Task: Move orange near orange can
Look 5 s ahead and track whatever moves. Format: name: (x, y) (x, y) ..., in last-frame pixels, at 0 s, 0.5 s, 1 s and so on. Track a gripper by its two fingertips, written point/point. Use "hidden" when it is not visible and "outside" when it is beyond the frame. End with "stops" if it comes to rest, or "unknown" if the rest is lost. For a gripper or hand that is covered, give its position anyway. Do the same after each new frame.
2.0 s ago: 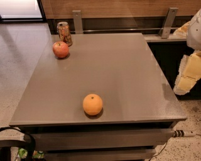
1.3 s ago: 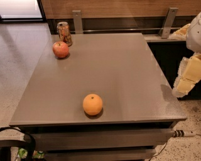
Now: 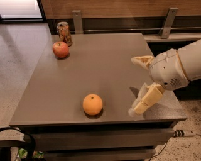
orange fruit: (93, 104) (93, 104) (93, 104) (93, 104) (93, 104) (93, 104) (93, 104) (92, 101) (91, 99) (92, 96) (94, 86)
robot gripper: (131, 114)/(132, 60) (132, 114)/(133, 59) (129, 115)/(132, 60) (116, 121)/(122, 67) (106, 125)/(113, 72) (100, 126)/(107, 75) (96, 126)/(100, 78) (89, 114)/(92, 87) (87, 110)/(89, 90) (88, 107)/(90, 87) (90, 97)/(93, 77)

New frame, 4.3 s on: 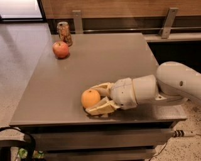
orange fruit: (91, 99) (93, 90) (96, 80) (99, 68) (103, 50) (105, 37) (106, 32) (101, 30) (95, 30) (91, 32) (86, 36)
robot gripper: (87, 110)/(89, 90) (89, 101)/(92, 80) (92, 91)/(95, 71) (95, 78)/(99, 59) (98, 61)/(103, 42) (100, 47)/(106, 30) (101, 42)/(107, 25) (96, 39)/(102, 24) (91, 38)/(96, 24) (87, 40)/(92, 27) (83, 43)/(88, 31)

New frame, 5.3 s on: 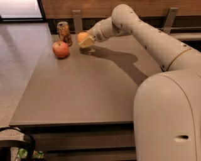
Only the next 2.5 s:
orange fruit: (84, 38) (81, 41) (80, 42) (80, 42) (83, 43) (86, 43)
robot gripper: (80, 45)/(85, 33) (77, 48)/(83, 36) (76, 49)/(82, 38) (76, 48)/(81, 38) (75, 52)/(85, 35) (74, 57)/(89, 32)

